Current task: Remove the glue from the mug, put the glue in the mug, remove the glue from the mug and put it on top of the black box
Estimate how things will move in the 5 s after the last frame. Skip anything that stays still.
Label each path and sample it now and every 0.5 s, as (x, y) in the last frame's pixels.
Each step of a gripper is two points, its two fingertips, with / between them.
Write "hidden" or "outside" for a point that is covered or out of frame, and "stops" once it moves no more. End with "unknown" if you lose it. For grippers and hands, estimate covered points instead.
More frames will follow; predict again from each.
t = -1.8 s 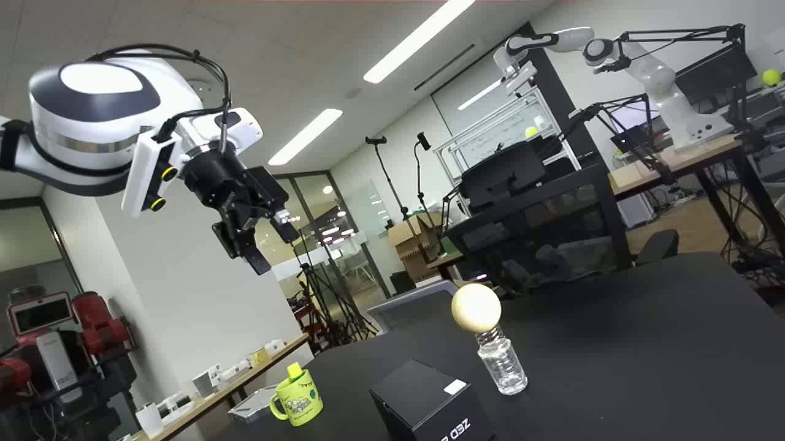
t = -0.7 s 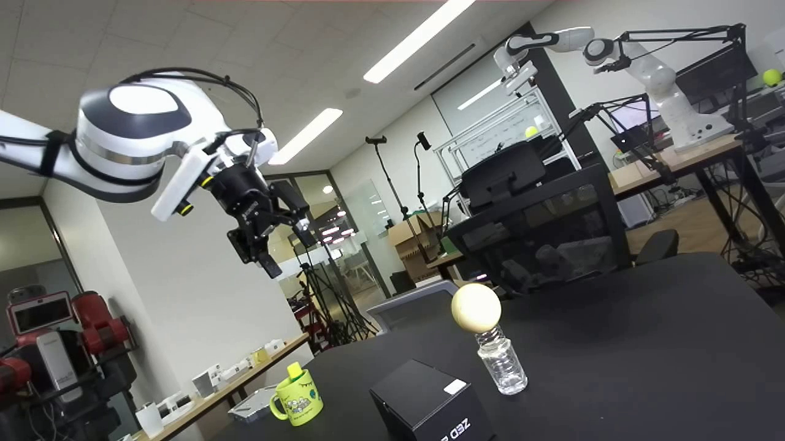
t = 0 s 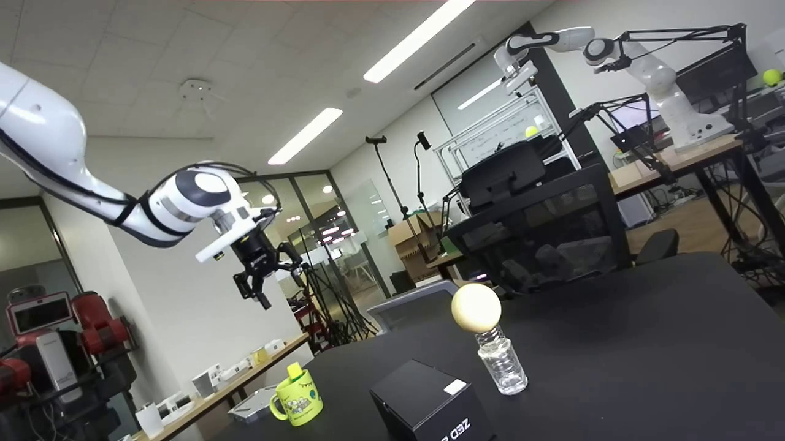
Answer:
green and yellow glue stick: (302, 386) (302, 386) (302, 386) (302, 386) (302, 386) (302, 386) (302, 386) (302, 386) (298, 384) (291, 368) (278, 341)
gripper: (302, 286)/(272, 306) (290, 297)/(260, 316) (297, 298)/(269, 316) (307, 303)/(280, 319) (296, 324)/(269, 339) (303, 346)/(276, 358) (306, 356)/(279, 368) (306, 365)/(282, 374) (300, 372)/(289, 376) (291, 353)/(280, 357) (278, 320)/(266, 325)

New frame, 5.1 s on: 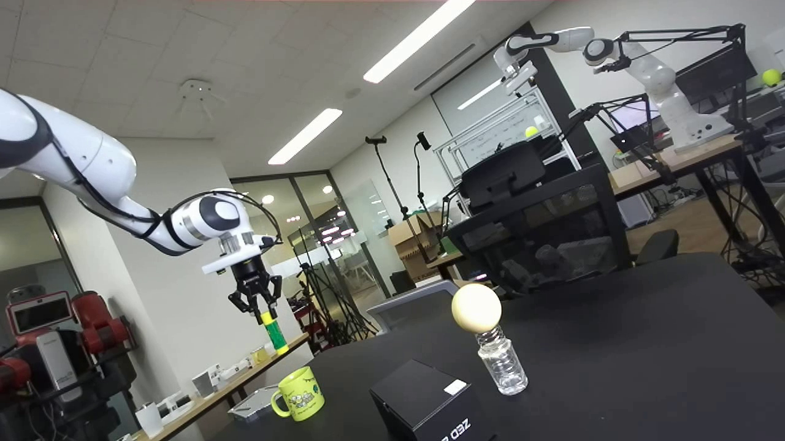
green and yellow glue stick: (275, 333) (275, 336) (272, 341) (263, 348) (263, 352) (264, 353) (277, 361) (282, 375) (283, 382) (284, 388) (285, 388)
gripper: (275, 318)/(263, 323) (275, 320)/(263, 325) (273, 325)/(261, 331) (261, 333)/(250, 340) (262, 338)/(252, 345) (264, 339)/(253, 345) (275, 346)/(264, 352) (281, 364)/(271, 371) (283, 370)/(272, 377) (285, 371)/(270, 380) (283, 344)/(255, 361)

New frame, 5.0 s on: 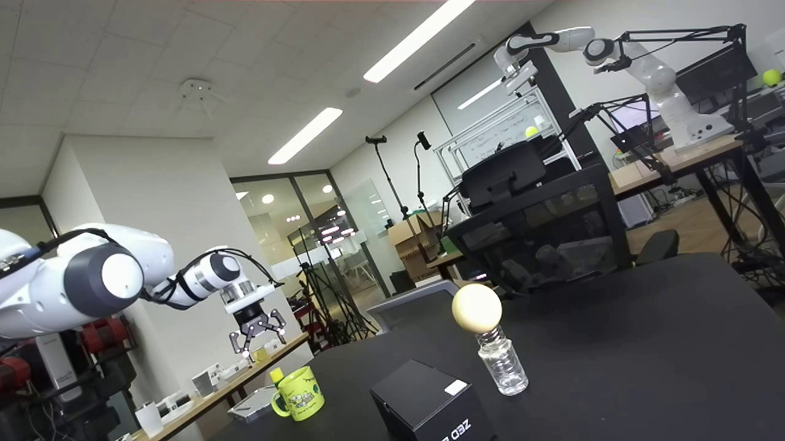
green and yellow glue stick: (285, 388) (285, 388) (285, 388) (285, 388) (285, 388) (285, 388) (284, 388) (281, 389) (278, 386) (277, 369) (272, 352)
gripper: (283, 344)/(255, 361) (270, 320)/(243, 337) (268, 310)/(244, 325) (273, 320)/(254, 331) (288, 344)/(270, 351) (289, 359)/(271, 364) (287, 370)/(270, 373) (283, 376)/(275, 378) (280, 376)/(274, 377) (279, 355)/(272, 356) (271, 338)/(265, 339)

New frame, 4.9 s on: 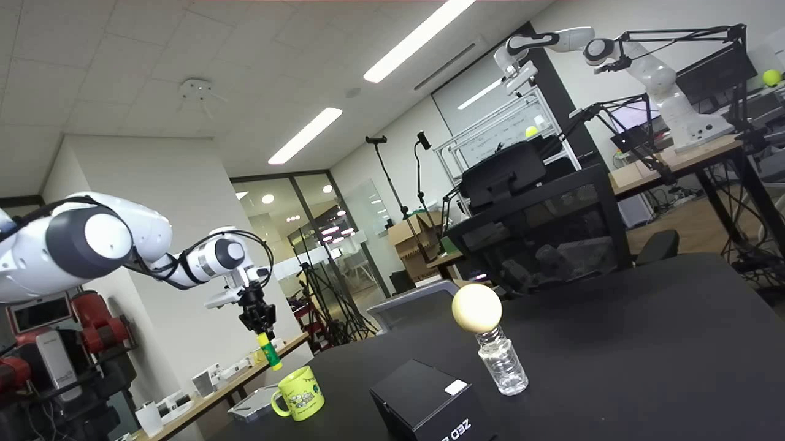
green and yellow glue stick: (270, 352) (276, 353) (276, 354) (270, 353) (265, 352) (273, 349) (276, 348) (273, 349) (275, 351) (279, 359) (284, 372)
gripper: (272, 339)/(265, 341) (277, 341)/(270, 342) (277, 341)/(270, 342) (257, 347)/(249, 349) (265, 335)/(258, 337) (276, 330)/(269, 333) (279, 329)/(272, 333) (274, 333)/(265, 337) (275, 335)/(266, 339) (277, 341)/(268, 345) (285, 356)/(276, 360)

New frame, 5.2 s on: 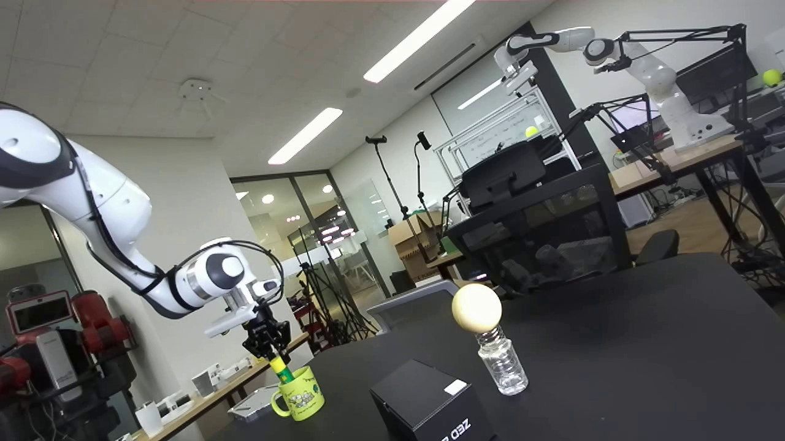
gripper: (287, 362)/(278, 366) (290, 359)/(271, 367) (290, 340)/(264, 352) (289, 338)/(261, 355) (293, 347)/(264, 365) (301, 363)/(272, 380) (294, 371)/(279, 379) (294, 367)/(286, 371) (301, 363)/(278, 375) (300, 365)/(272, 380) (295, 368)/(283, 374)

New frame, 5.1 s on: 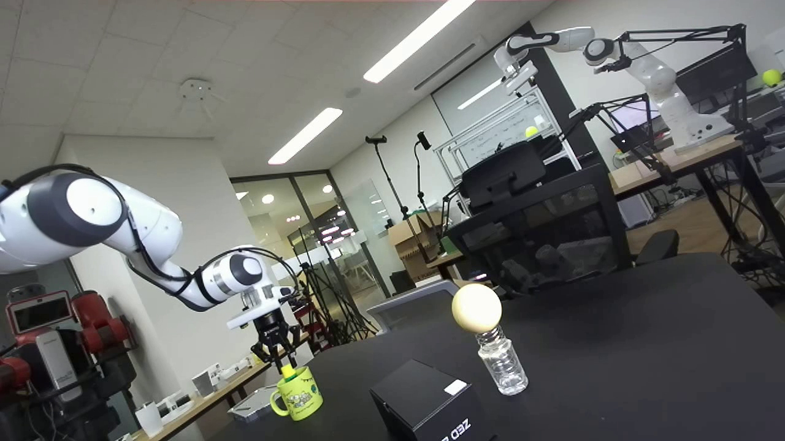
green and yellow glue stick: (296, 386) (291, 368) (308, 349) (326, 331) (344, 316) (357, 325) (358, 327) (366, 333) (374, 340) (380, 347) (378, 354)
gripper: (294, 367)/(283, 373) (289, 351)/(279, 355) (285, 312)/(275, 317) (314, 291)/(305, 295) (339, 296)/(330, 299) (351, 302)/(342, 305) (350, 303)/(342, 306) (359, 305)/(350, 307) (372, 311)/(363, 314) (374, 321)/(365, 325) (373, 328)/(363, 330)

